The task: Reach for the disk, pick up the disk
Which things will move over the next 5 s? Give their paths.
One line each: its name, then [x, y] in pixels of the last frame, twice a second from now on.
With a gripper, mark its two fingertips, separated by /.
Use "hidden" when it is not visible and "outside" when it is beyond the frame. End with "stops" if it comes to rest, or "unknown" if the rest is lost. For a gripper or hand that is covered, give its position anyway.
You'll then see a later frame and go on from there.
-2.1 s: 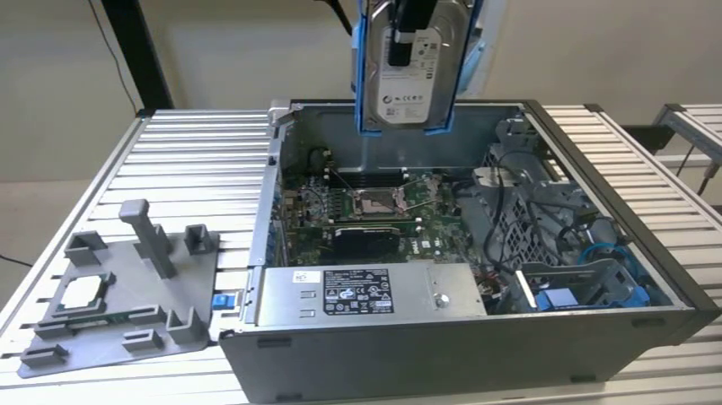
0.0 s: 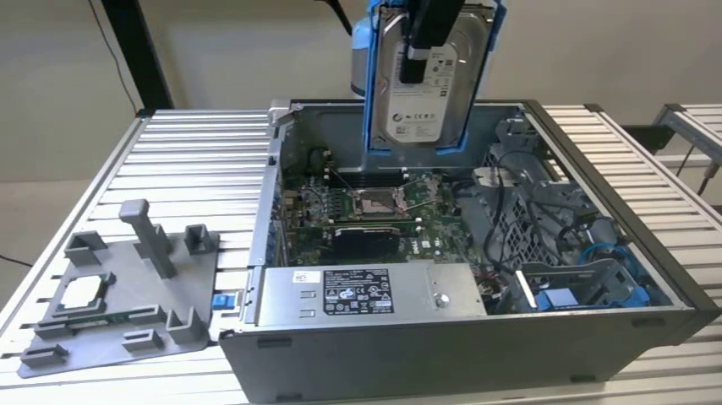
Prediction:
hard disk in blue caddy: [428, 74] [434, 81] [440, 86] [446, 91] [452, 97] [458, 102] [465, 107] [472, 113] [480, 120] [488, 127] [499, 135]
gripper: [407, 79]/[407, 79] [412, 83]/[412, 83] [418, 87]/[418, 87] [423, 91]/[423, 91] [429, 96]/[429, 96] [435, 101]/[435, 101] [441, 106]/[441, 106] [447, 111]/[447, 111] [454, 119]/[454, 119] [462, 129]/[462, 129] [470, 138]/[470, 138]

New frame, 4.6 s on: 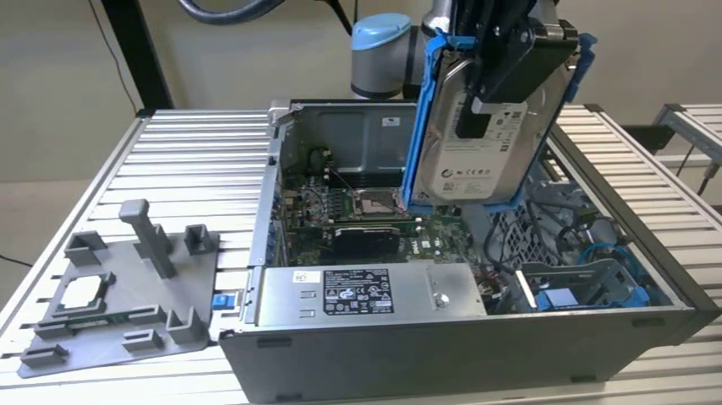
hard disk in blue caddy: [490, 128] [501, 136] [516, 142] [532, 145] [554, 151] [575, 156] [597, 162] [617, 169] [630, 173] [638, 177] [637, 177]
gripper: [463, 131]/[463, 131] [472, 139]/[472, 139] [488, 145]/[488, 145] [506, 149]/[506, 149] [524, 154]/[524, 154] [543, 159]/[543, 159] [564, 164]/[564, 164] [585, 169]/[585, 169] [604, 174]/[604, 174] [614, 179]/[614, 179] [621, 184]/[621, 184]

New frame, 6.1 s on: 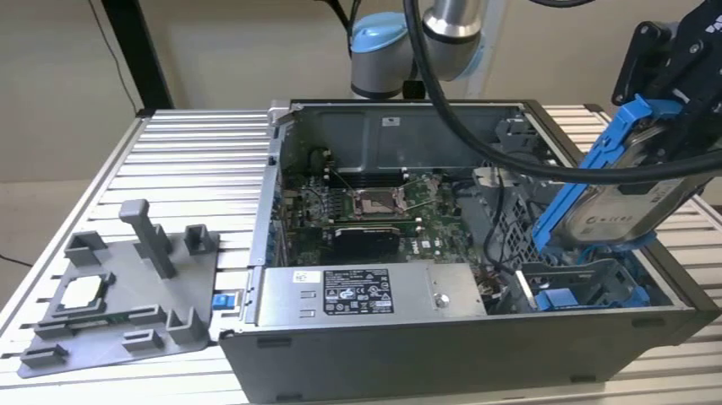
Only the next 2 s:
hard disk in blue caddy: [635, 179] [638, 182] [641, 185] [644, 188] [647, 191]
gripper: [618, 178]/[618, 178] [620, 179]/[620, 179] [630, 185]/[630, 185] stops

